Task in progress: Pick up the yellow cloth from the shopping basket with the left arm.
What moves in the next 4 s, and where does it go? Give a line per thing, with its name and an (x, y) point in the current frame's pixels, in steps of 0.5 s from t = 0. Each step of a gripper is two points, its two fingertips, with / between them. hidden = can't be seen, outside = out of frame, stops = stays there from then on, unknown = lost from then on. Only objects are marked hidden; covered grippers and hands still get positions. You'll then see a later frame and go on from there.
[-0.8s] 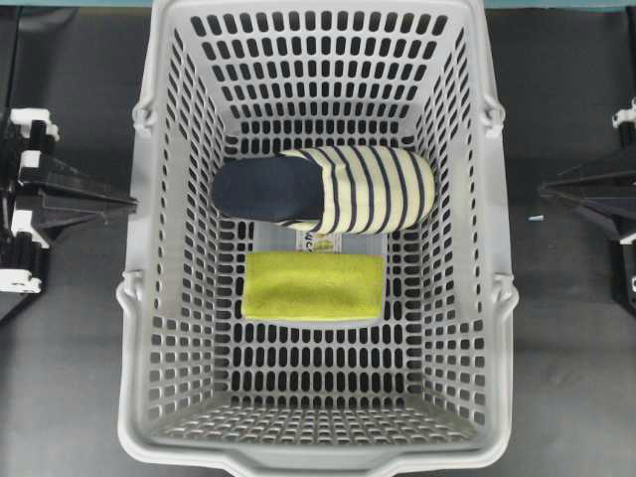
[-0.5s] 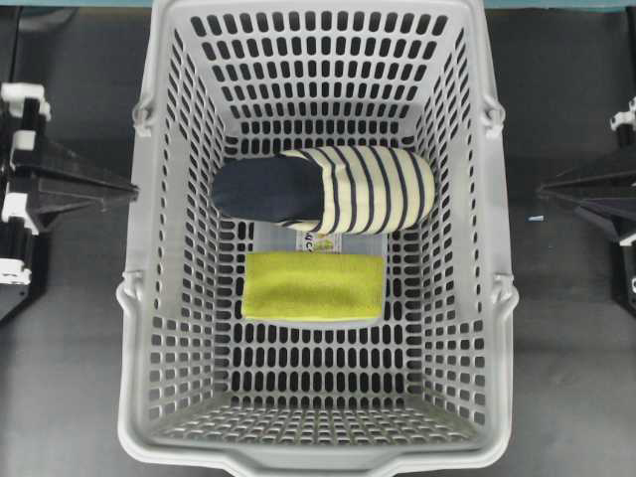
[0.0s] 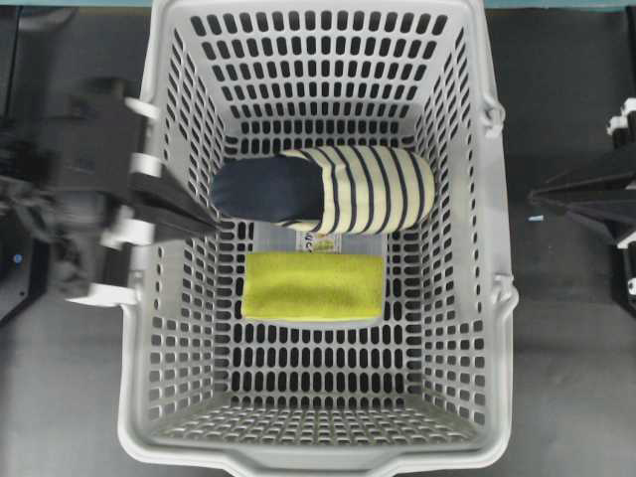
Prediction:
yellow cloth: (313, 286) (313, 286) (313, 286) (314, 285) (318, 278) (322, 271) (317, 262) (314, 255) (316, 256)
robot's left gripper: (239, 221)/(238, 229) (312, 238)/(310, 257) (337, 244)/(328, 317) (333, 260)/(327, 325) (330, 281)/(329, 301) (348, 258)/(346, 283) (333, 239)/(331, 266) stops
robot's right gripper: (554, 198)/(553, 183) (559, 233)/(552, 148) (558, 231)/(553, 147) (560, 228)/(555, 144) (561, 226)/(556, 144) (564, 226)/(559, 143) stops

